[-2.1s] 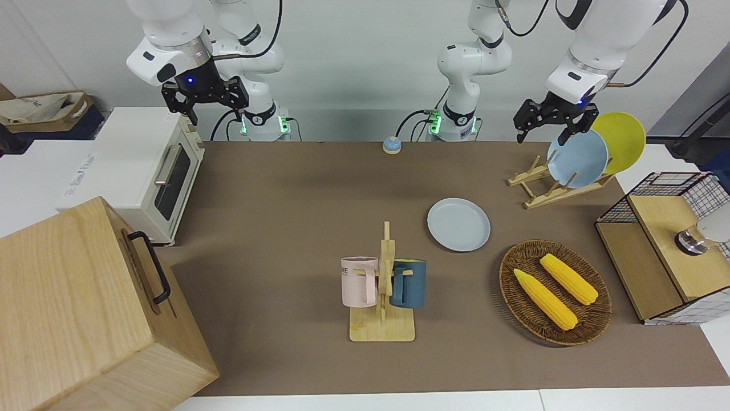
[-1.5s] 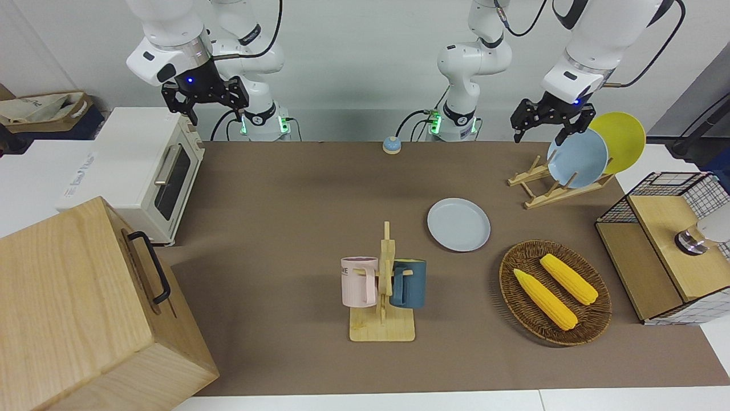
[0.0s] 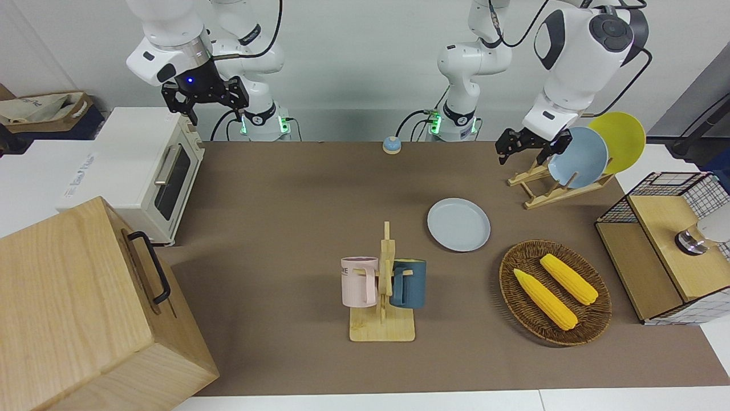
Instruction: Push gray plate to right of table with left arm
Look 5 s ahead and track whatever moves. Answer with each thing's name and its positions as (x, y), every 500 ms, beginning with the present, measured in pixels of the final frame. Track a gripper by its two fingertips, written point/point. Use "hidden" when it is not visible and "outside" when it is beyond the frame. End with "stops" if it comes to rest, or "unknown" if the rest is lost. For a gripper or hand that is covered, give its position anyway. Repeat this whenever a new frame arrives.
robot's left gripper: (502, 162)/(537, 162) (495, 178)/(529, 178) (490, 190)/(522, 189) (484, 200)/(515, 200) (478, 210)/(507, 209) (475, 216)/(503, 215) (473, 220)/(501, 219) (471, 223)/(499, 222) (473, 225)/(492, 224) (482, 225)/(483, 225) (482, 225)/(482, 225)

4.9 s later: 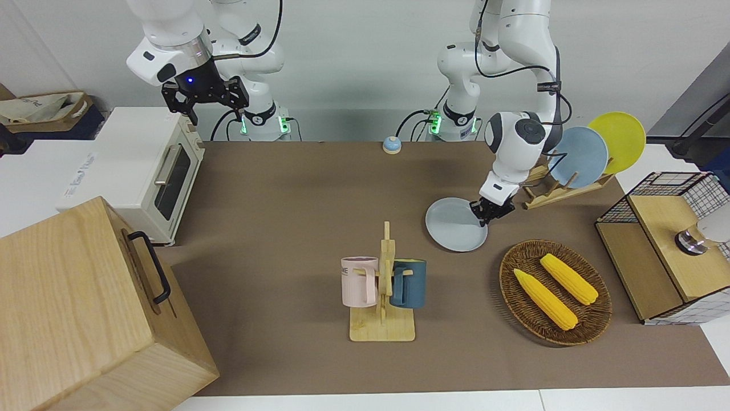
gray plate: (456, 224) (439, 225) (421, 223) (392, 219) (365, 216) (341, 212) (324, 210) stops
robot's left gripper: (482, 225)/(483, 225) (465, 224)/(466, 224) (446, 221)/(447, 221) (417, 216)/(418, 216) (391, 212)/(391, 212) (365, 209)/(365, 209) (350, 206)/(351, 205) (344, 206)/(350, 206) (335, 206)/(361, 203) (345, 209)/(372, 206) (373, 205)/(402, 204)

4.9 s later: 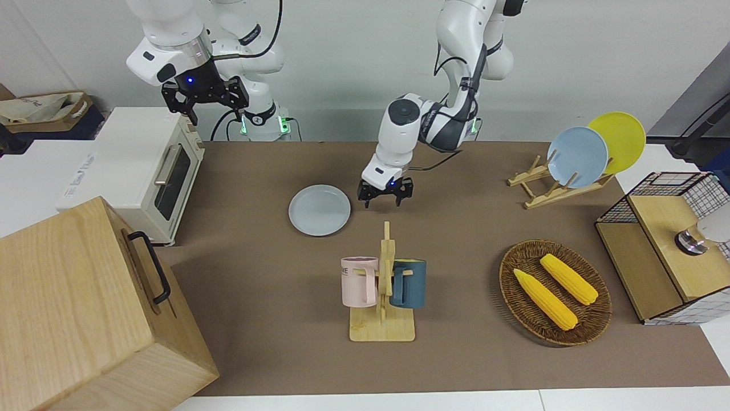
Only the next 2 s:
robot's left gripper: (369, 207)/(397, 205) (414, 195)/(445, 196) (445, 185)/(476, 187) (469, 173)/(502, 176) (499, 156)/(536, 158)

